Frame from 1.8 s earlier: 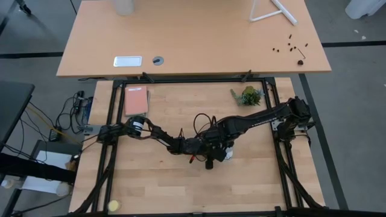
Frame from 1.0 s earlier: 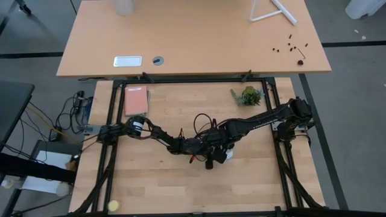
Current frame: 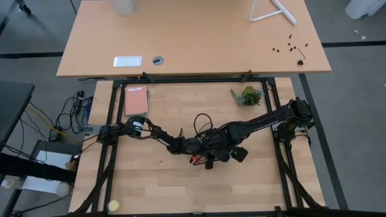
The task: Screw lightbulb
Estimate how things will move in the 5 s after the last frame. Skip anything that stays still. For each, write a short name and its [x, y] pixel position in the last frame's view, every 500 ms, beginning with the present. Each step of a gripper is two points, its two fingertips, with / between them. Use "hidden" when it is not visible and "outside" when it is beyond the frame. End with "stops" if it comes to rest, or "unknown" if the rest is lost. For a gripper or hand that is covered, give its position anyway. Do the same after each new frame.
robot's right gripper: [230, 154]/[219, 145] [228, 153]/[220, 147] [225, 155]/[221, 145] [221, 154]/[225, 144] [222, 156]/[229, 146] [224, 157]/[228, 147] [230, 155]/[222, 147] [227, 154]/[216, 146] [221, 154]/[223, 141] [221, 154]/[228, 144] [222, 154]/[226, 145]

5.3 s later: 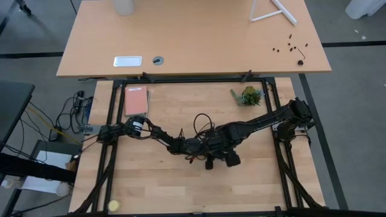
robot's right gripper: [226, 156]/[223, 146] [231, 150]/[221, 146] [227, 157]/[225, 142] [223, 157]/[226, 142] [222, 157]/[226, 144] [221, 153]/[226, 143] [222, 151]/[227, 142] [224, 153]/[226, 142] [228, 151]/[222, 142] [229, 145]/[219, 142] [230, 156]/[222, 144]

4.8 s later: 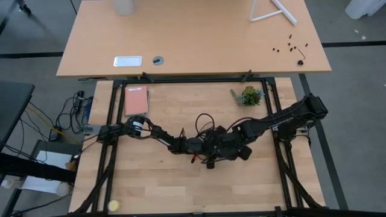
robot's right gripper: [230, 151]/[221, 143] [227, 154]/[227, 139] [223, 152]/[231, 142] [229, 153]/[235, 143] [242, 149]/[247, 137] [233, 155]/[237, 145] [227, 153]/[230, 142] [233, 145]/[237, 136] [228, 151]/[231, 141] [234, 145]/[238, 136] [227, 148]/[230, 139]

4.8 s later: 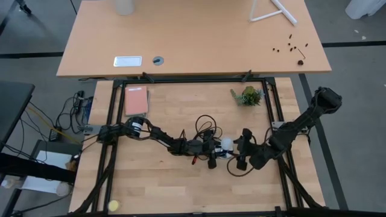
white light bulb: [226, 145] [226, 145] [227, 145] [226, 144] [226, 143] [226, 142] [224, 143] [220, 142] [224, 137] [238, 139] [246, 140]
robot's right gripper: [227, 153]/[229, 143] [233, 145]/[237, 137] [227, 151]/[229, 142] [230, 144]/[233, 135] [231, 151]/[233, 141] [228, 147]/[231, 138] [232, 151]/[235, 141] [232, 151]/[234, 141] [232, 151]/[234, 141] [236, 149]/[239, 140] [241, 152]/[244, 143]

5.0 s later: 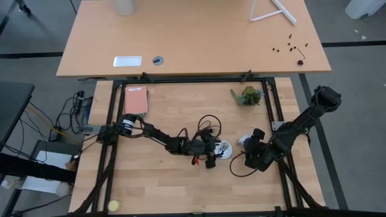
white light bulb: [246, 140] [249, 144] [249, 146] [247, 149] stops
robot's left gripper: [222, 142]/[224, 153] [218, 140]/[220, 152] [217, 140]/[220, 152] [215, 137]/[218, 149] [202, 140]/[203, 151] [183, 139]/[184, 145] [172, 136]/[172, 141] [167, 137]/[167, 139] stops
robot's right gripper: [241, 152]/[244, 143] [241, 149]/[243, 141] [241, 150]/[243, 141] [237, 150]/[240, 141] [241, 153]/[243, 144] [248, 155]/[248, 147] [253, 151]/[253, 144] [258, 156]/[257, 150] [261, 161]/[260, 157] [260, 164]/[259, 159] [280, 184]/[275, 180]

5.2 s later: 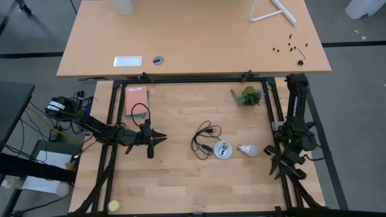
robot's left gripper: [167, 136]/[168, 139] [167, 136]/[168, 139] [167, 136]/[168, 139] [167, 136]/[168, 139] [165, 136]/[166, 139] [159, 139]/[159, 142] [153, 144]/[153, 147] [152, 144]/[151, 147] [147, 135]/[146, 138] stops
robot's right gripper: [275, 180]/[271, 176] [271, 172]/[267, 168] [266, 165]/[263, 160] stops

